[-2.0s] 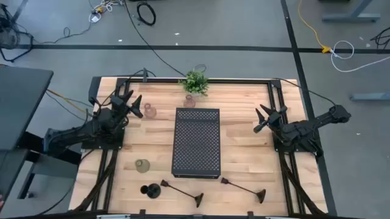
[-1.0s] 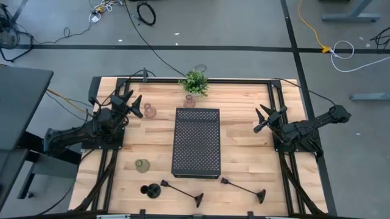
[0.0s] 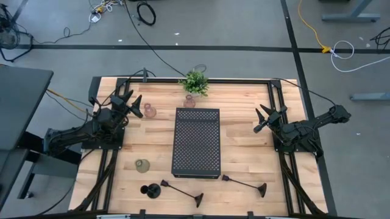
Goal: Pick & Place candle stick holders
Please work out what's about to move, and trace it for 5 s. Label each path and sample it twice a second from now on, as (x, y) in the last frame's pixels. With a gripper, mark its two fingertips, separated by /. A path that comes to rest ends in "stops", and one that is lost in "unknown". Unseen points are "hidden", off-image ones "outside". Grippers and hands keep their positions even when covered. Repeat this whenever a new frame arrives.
pink glass candle holder: (150, 111) (150, 111) (150, 111) (150, 111) (150, 111) (150, 111) (150, 111) (150, 111) (148, 111) (160, 111) (172, 113)
robot's left gripper: (134, 90)/(142, 95) (141, 96)/(147, 102) (144, 111)/(148, 116) (140, 113)/(145, 118) (141, 106)/(149, 113) (141, 104)/(151, 110) (144, 104)/(151, 108) (150, 105)/(153, 108) (150, 109)/(153, 112) (165, 108)/(167, 112) (178, 111)/(179, 116)

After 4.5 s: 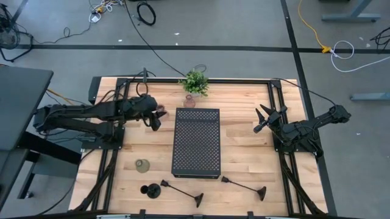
pink glass candle holder: (160, 111) (172, 113) (185, 115) (195, 118) (198, 121) (199, 120) (199, 118) (200, 117) (201, 117) (205, 118) (209, 118)
robot's left gripper: (165, 108)/(167, 112) (178, 111)/(179, 116) (194, 109)/(195, 114) (197, 110)/(198, 115) (202, 117)/(203, 122) (201, 113)/(202, 118) (201, 112)/(202, 117) (202, 112)/(203, 117) (205, 113)/(206, 118) (207, 111)/(209, 117) (212, 112)/(214, 117)

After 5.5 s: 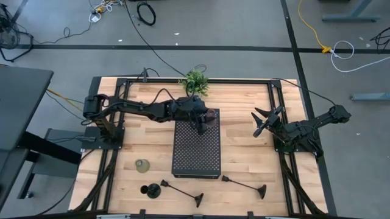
robot's left gripper: (214, 111)/(215, 117) (214, 111)/(216, 118) (213, 109)/(215, 118) (190, 104)/(193, 114) (166, 97)/(172, 104) (160, 95)/(167, 101) (160, 94)/(167, 99) (167, 96)/(172, 102) (174, 97)/(178, 104) (180, 98)/(182, 105) (186, 100)/(187, 107)

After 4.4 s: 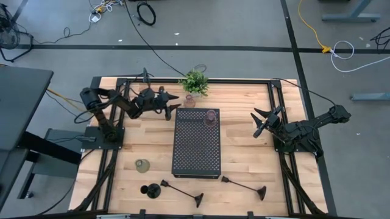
robot's left gripper: (180, 98)/(181, 104) (185, 100)/(186, 107) (188, 100)/(188, 108) (187, 99)/(188, 108) (187, 101)/(188, 109) (185, 99)/(185, 107) (187, 95)/(188, 104) (187, 98)/(187, 106) (188, 101)/(186, 109) (191, 101)/(189, 110) (191, 103)/(189, 109)

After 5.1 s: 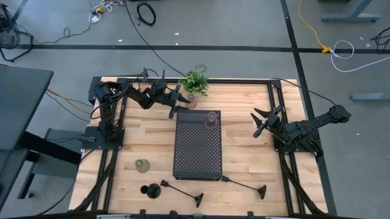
pink glass candle holder: (191, 101) (191, 101) (191, 101) (191, 101) (191, 101) (191, 101) (191, 101) (190, 101) (188, 101) (184, 97) (181, 95)
robot's left gripper: (190, 103)/(189, 109) (188, 106)/(188, 106) (188, 102)/(188, 103) (187, 99)/(187, 105) (187, 97)/(188, 103) (189, 96)/(190, 103) (190, 97)/(191, 103) (195, 95)/(196, 100) (192, 95)/(192, 99) (185, 89)/(186, 93) (185, 91)/(185, 97)

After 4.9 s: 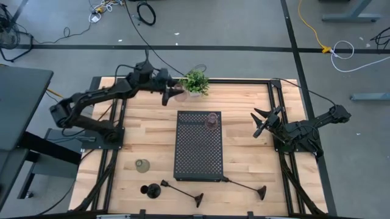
pink glass candle holder: (180, 93) (186, 103) (192, 113) (197, 121) (198, 121) (200, 122) stops
robot's left gripper: (184, 87)/(184, 93) (191, 106)/(190, 113) (198, 113)/(197, 119) (202, 115)/(201, 121) (203, 114)/(203, 121) (204, 113)/(204, 120) (205, 112)/(204, 120) (203, 108)/(202, 116) (179, 110)/(177, 119) (141, 131)/(141, 137) (137, 143)/(138, 149)

